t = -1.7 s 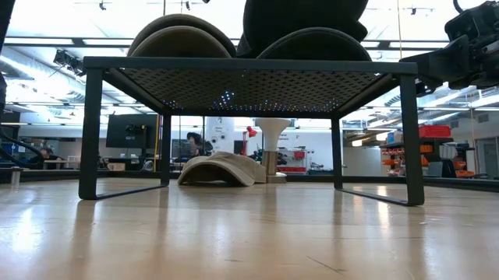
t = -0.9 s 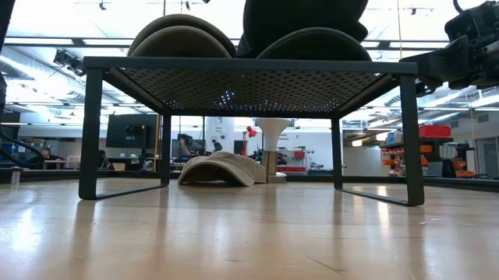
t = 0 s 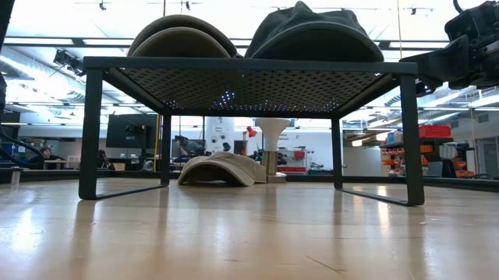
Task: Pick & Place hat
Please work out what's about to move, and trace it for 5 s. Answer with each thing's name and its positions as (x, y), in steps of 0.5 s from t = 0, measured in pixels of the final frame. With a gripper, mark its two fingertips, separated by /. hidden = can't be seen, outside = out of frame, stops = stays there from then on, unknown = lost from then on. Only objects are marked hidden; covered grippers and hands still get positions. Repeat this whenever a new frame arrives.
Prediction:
robot's left gripper: outside outside outside (231, 0)/(229, 4) (219, 20)/(218, 23) (209, 31)/(208, 34) (209, 36)/(208, 37) (198, 59)/(198, 60) (190, 68)/(190, 69) (190, 70)/(192, 72) (194, 69)/(191, 75)

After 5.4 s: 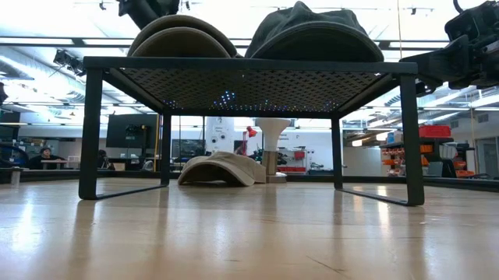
robot's left gripper: (190, 70)/(189, 73) (194, 86)/(195, 85) (191, 107)/(194, 106) (186, 118)/(190, 116) (180, 129)/(186, 125) (180, 149)/(186, 142) (182, 155)/(189, 146) (185, 160)/(192, 151) (186, 161)/(193, 152) (186, 164)/(191, 158) (187, 162)/(187, 162)

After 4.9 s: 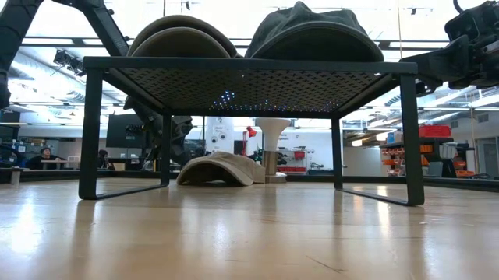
tan cap: (221, 169) (197, 168) (173, 167) (158, 166) (160, 167) stops
robot's left gripper: (188, 162)/(188, 161) (173, 159)/(173, 159) (148, 155)/(148, 155) (124, 154)/(124, 154) (128, 149)/(133, 149) (135, 142)/(146, 141) (163, 133)/(165, 133) (173, 131)/(168, 133) (175, 130)/(167, 134) (176, 130)/(170, 133) (177, 138)/(170, 140)

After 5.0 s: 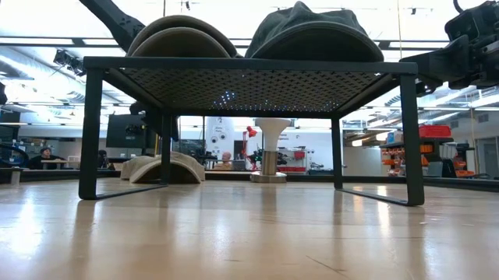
tan cap: (163, 168) (163, 168) (162, 168) (161, 166) (157, 158) (156, 130) (162, 104) hidden hidden hidden (188, 9)
robot's left gripper: (177, 138)/(170, 140) (173, 147)/(164, 147) (169, 150)/(165, 150) (166, 150)/(165, 150) (161, 140)/(161, 140) (164, 113)/(164, 113) (179, 65)/(179, 65) (192, 36)/(192, 36) (195, 12)/(195, 12) outside outside

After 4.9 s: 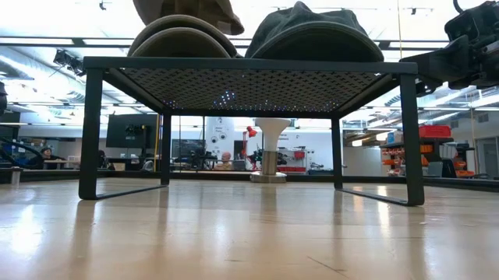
tan cap: (188, 8) (189, 12) (190, 16) (191, 19) (190, 26) stops
robot's left gripper: outside outside outside outside outside outside outside outside outside (121, 12)/(121, 12) (113, 33)/(113, 33)

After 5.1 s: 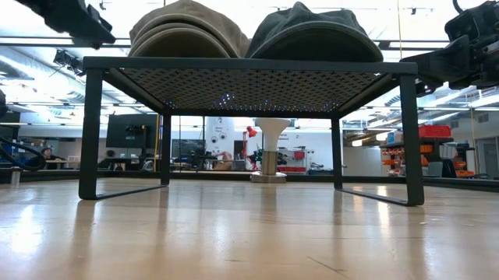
robot's left gripper: (114, 40)/(114, 40) (119, 72)/(119, 72) (115, 57)/(115, 57) (119, 34)/(119, 34) (115, 20)/(115, 20) (111, 31)/(111, 31) (113, 49)/(113, 49) (114, 56)/(114, 56) stops

